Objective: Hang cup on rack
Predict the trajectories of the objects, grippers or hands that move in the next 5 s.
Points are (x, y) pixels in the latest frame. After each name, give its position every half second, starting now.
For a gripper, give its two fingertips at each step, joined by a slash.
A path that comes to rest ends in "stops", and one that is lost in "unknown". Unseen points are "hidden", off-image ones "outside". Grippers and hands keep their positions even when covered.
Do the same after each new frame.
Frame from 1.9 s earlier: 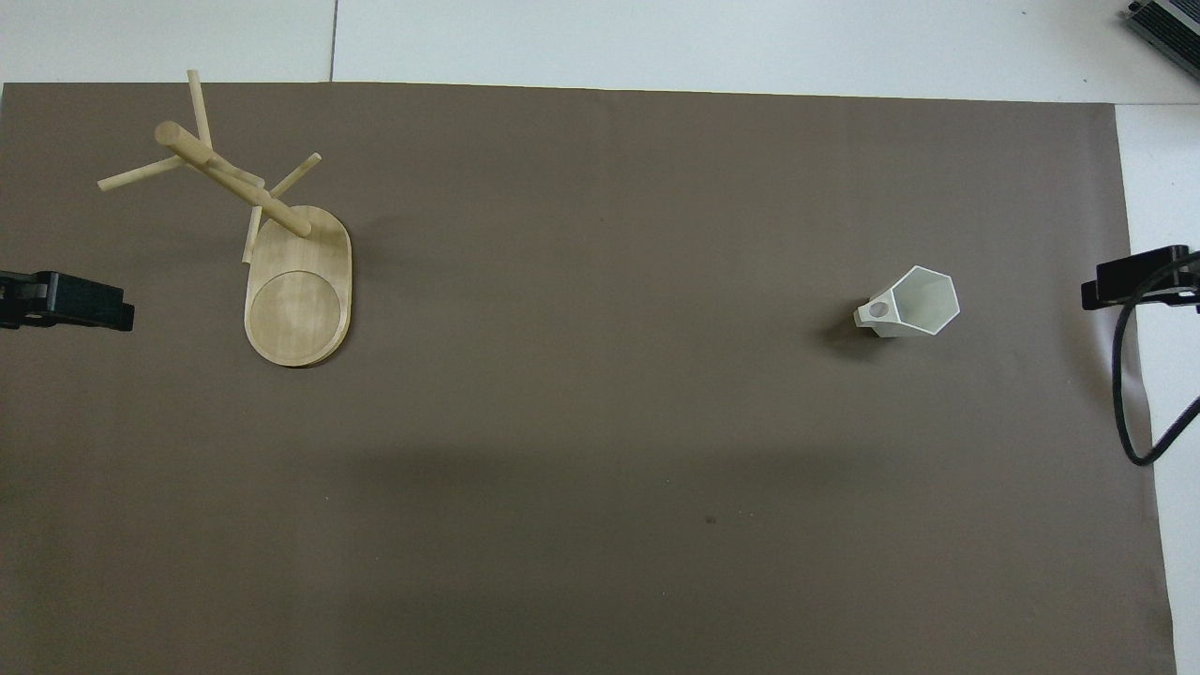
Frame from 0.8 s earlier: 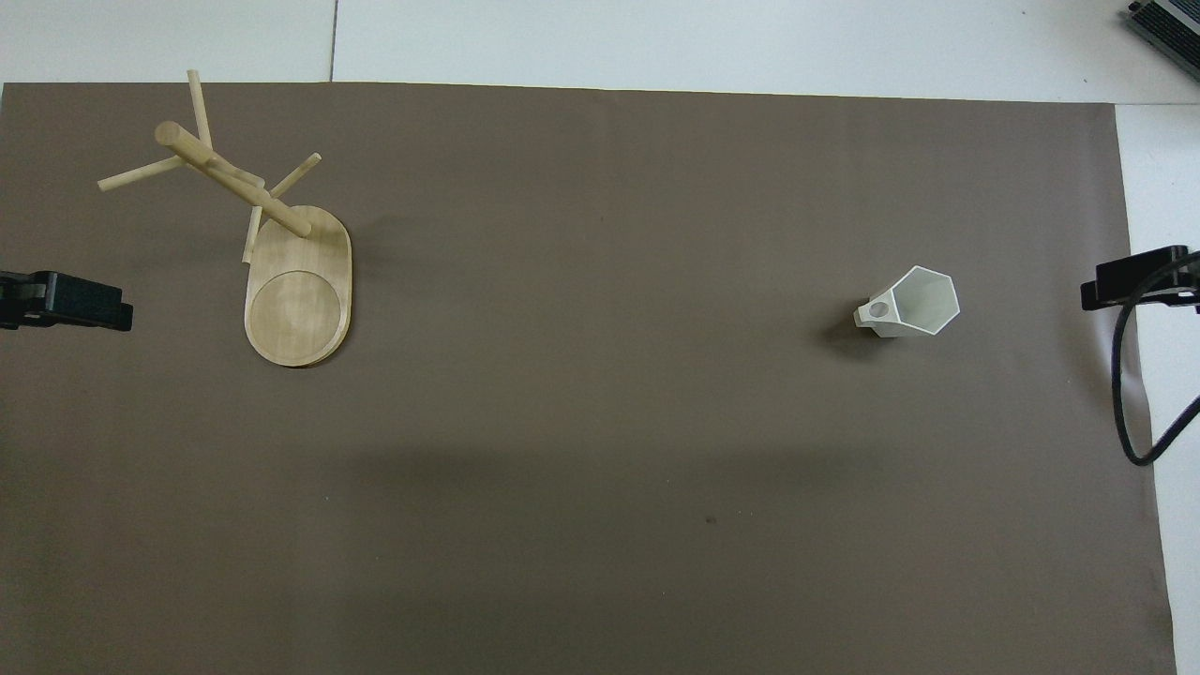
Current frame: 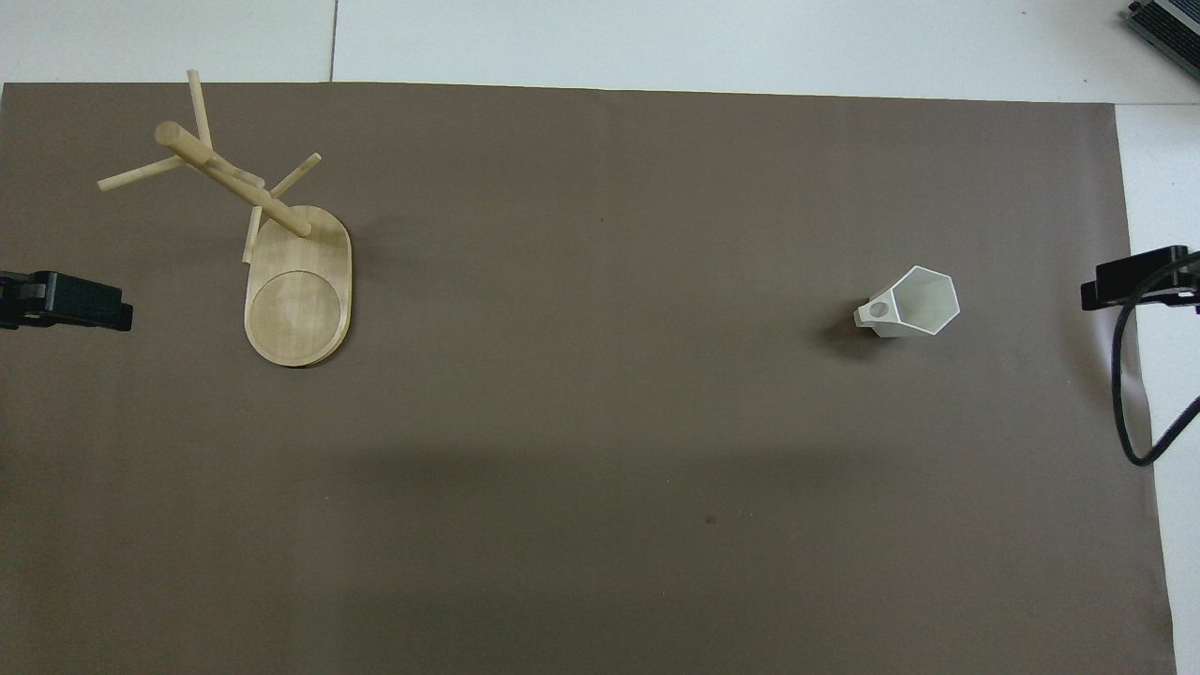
robot's right gripper: (1198, 300)/(1091, 297) (1183, 301)/(1079, 298) (1131, 313)/(1035, 310) (1095, 311)/(1005, 308) (1051, 306)/(969, 303) (1010, 291)/(936, 293) (987, 288)/(918, 292) (977, 295)/(910, 299) (975, 297)/(909, 302) (962, 298)/(915, 301) (944, 299)/(929, 300)

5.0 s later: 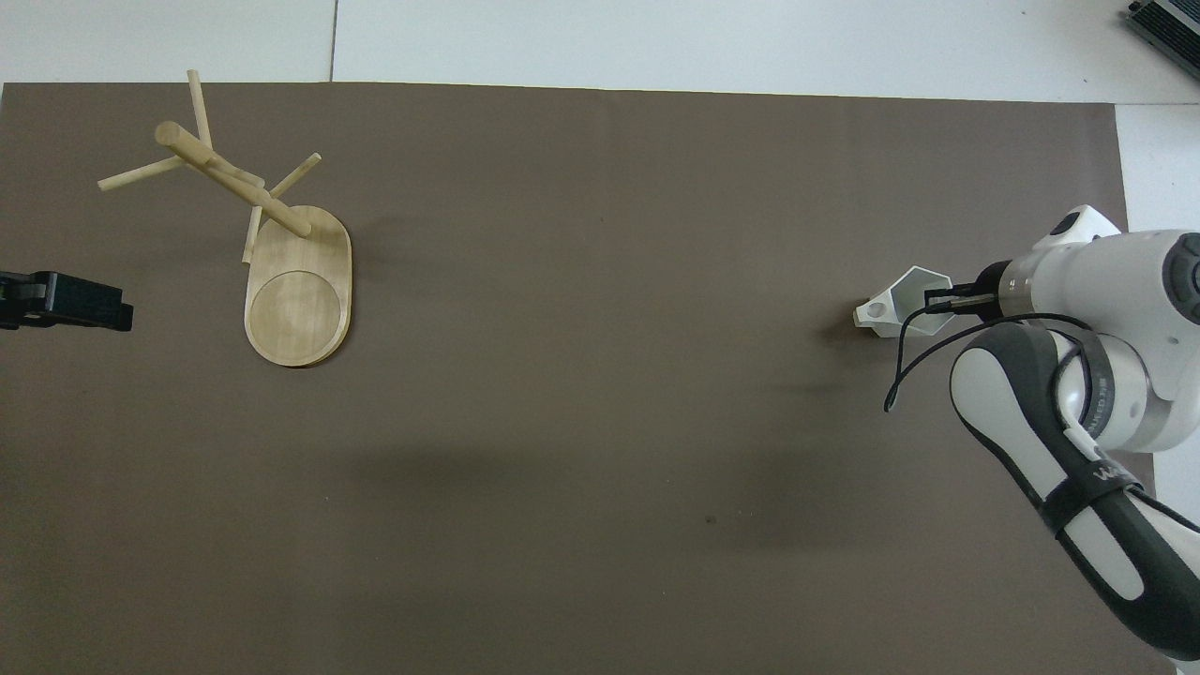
white faceted cup: (909, 304) (907, 304) (906, 304) (911, 293) (924, 286) (947, 284) (992, 286) (1022, 298) (1012, 303) (938, 299) (830, 311)
robot's left gripper: (119, 318)/(12, 318) (119, 318)/(12, 318) (119, 318)/(12, 318) (119, 318)/(12, 318) (111, 322)/(4, 323) (126, 333)/(20, 333) (138, 366)/(33, 373) (166, 418)/(66, 447) (217, 420)/(135, 489) (265, 398)/(211, 492) (298, 359)/(267, 464)
robot's right gripper: (945, 299)/(927, 301) (937, 301)/(935, 301) (936, 300)/(934, 300) (941, 290)/(939, 290) (955, 284)/(953, 284) (979, 280)/(977, 280) (1038, 280)/(1035, 280) (1070, 293)/(1067, 293) (1069, 301)/(1066, 301) (979, 303)/(976, 303) (883, 314)/(880, 314)

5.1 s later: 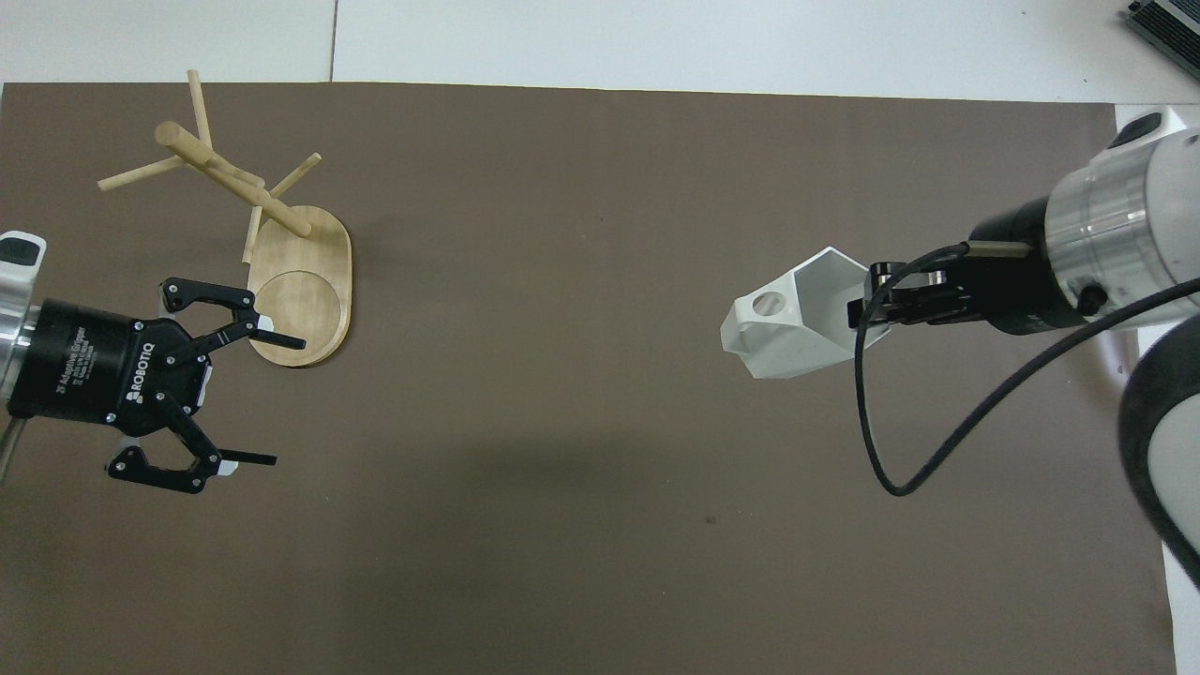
white faceted cup: (806, 315) (708, 341) (638, 343) (559, 345) (500, 358) (486, 367) (486, 368) (486, 369) (483, 371) (478, 373) (471, 380)
robot's left gripper: (296, 348)/(270, 454) (317, 319)/(301, 425) (354, 282)/(349, 382) (435, 282)/(440, 378) (453, 311)/(449, 410) (458, 341)/(448, 442) (457, 351)/(447, 451) (470, 354)/(465, 442) (473, 359)/(470, 428) (468, 361)/(465, 430) (455, 363)/(451, 432)
robot's right gripper: (854, 316)/(851, 316) (762, 342)/(759, 342) (693, 348)/(690, 348) (614, 356)/(611, 355) (555, 370)/(552, 369) (544, 378)/(540, 378) (544, 379)/(541, 378) (543, 379)/(540, 379) (541, 383)/(538, 382) (539, 385)/(533, 383) (580, 390)/(503, 374)

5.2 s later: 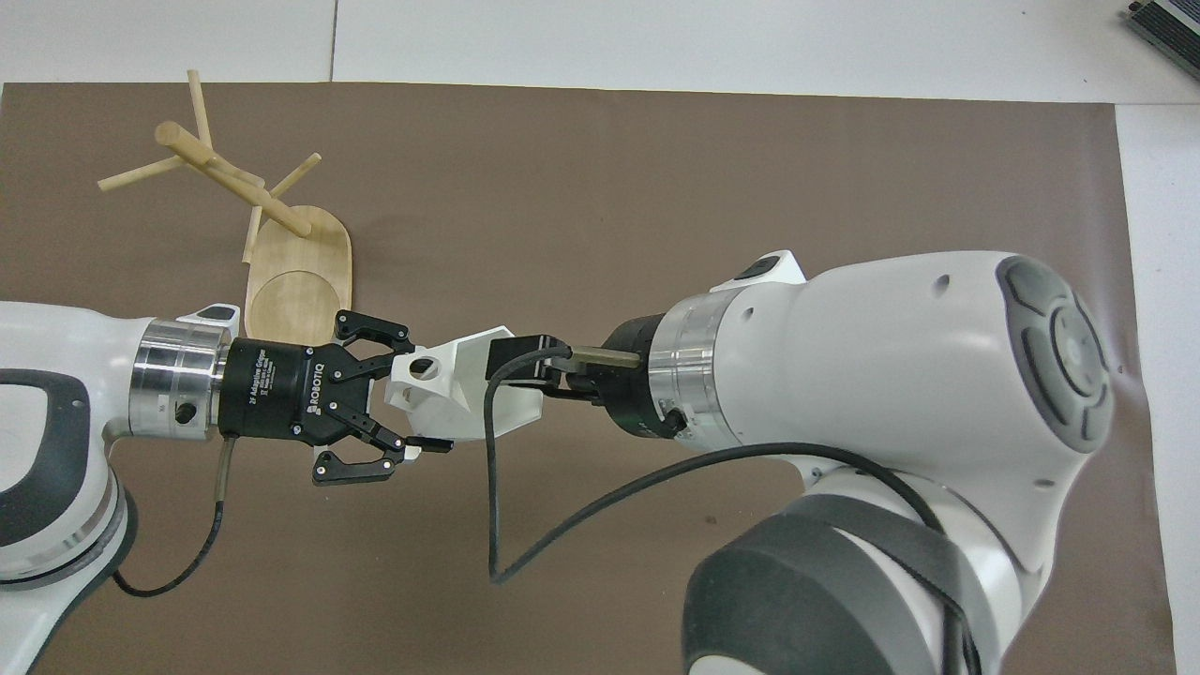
white faceted cup: (467, 384) (425, 388) (388, 331) (359, 297) (334, 267) (336, 243) (312, 219) (305, 207) (295, 200) (289, 196) (278, 193)
robot's left gripper: (452, 372)/(447, 439) (407, 376)/(404, 439) (360, 334)/(371, 390) (328, 308)/(351, 354) (302, 283)/(335, 322) (304, 263)/(343, 297) (281, 241)/(324, 271) (276, 233)/(321, 260) (267, 229)/(313, 253) (265, 229)/(311, 249) (258, 227)/(305, 244)
robot's right gripper: (592, 391)/(498, 372) (592, 390)/(498, 372) (612, 366)/(518, 369) (660, 336)/(571, 367) (740, 305)/(665, 361) (839, 285)/(772, 351) (942, 253)/(878, 323) (1044, 242)/(984, 315) (1096, 250)/(1033, 326) (1125, 258)/(1051, 325) (1135, 283)/(1041, 319)

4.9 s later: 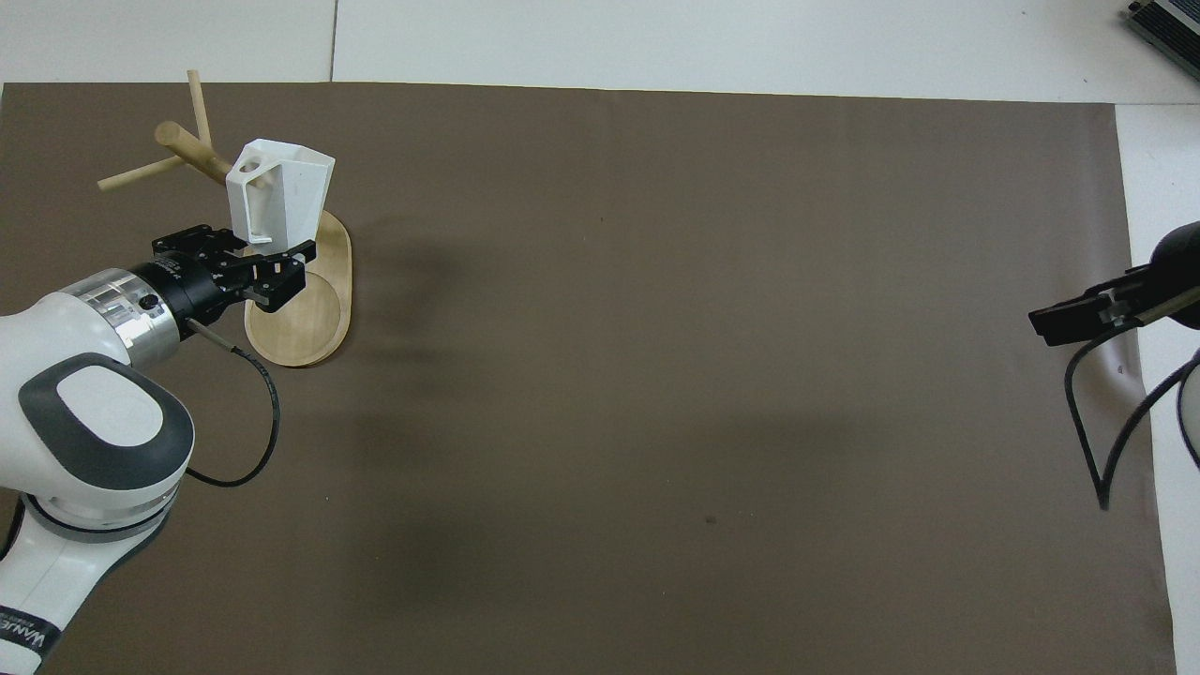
robot's left gripper: (260, 228)/(306, 246) (253, 227)/(300, 240) (250, 228)/(298, 238) (226, 215)/(296, 232) (171, 197)/(247, 222) (137, 212)/(210, 263) (162, 240)/(200, 318) (171, 282)/(141, 360) (153, 304)/(86, 359) (133, 338)/(43, 346) (126, 347)/(30, 348)
robot's right gripper: (1132, 281)/(1040, 321) (1170, 288)/(1072, 318) (1169, 290)/(1070, 314) (1170, 303)/(1066, 301) (1180, 311)/(1080, 296) stops

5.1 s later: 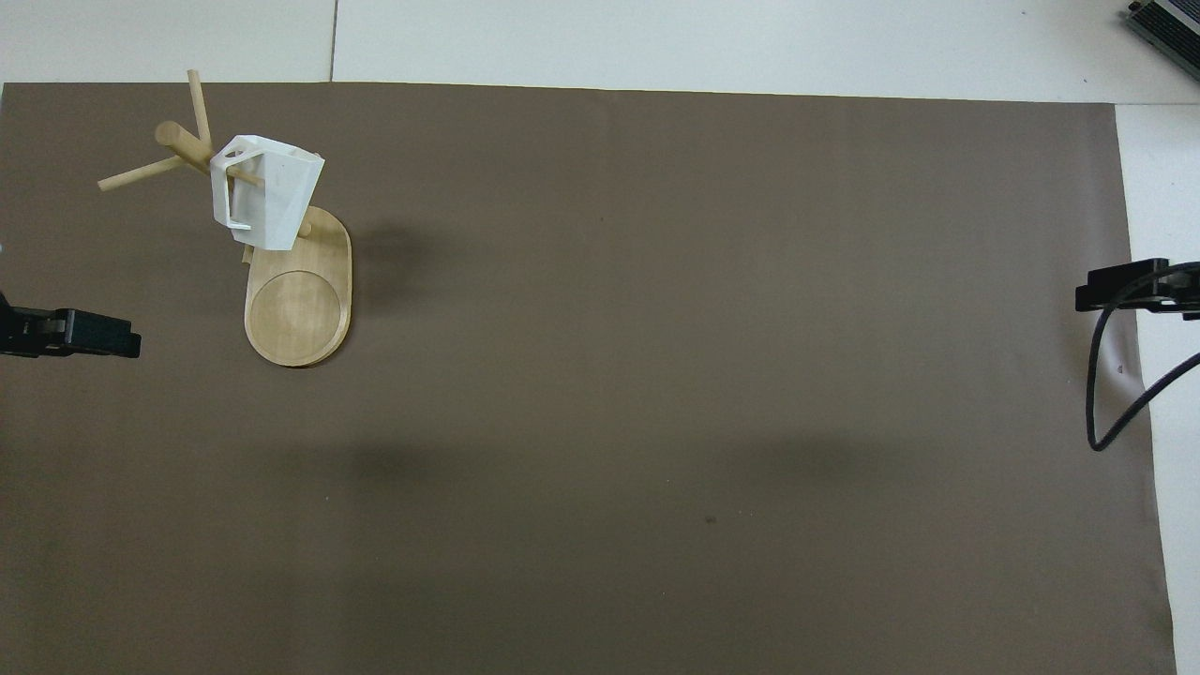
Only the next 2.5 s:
robot's left gripper: (127, 347)/(32, 348) (162, 356)/(64, 348) (138, 336)/(33, 329) stops

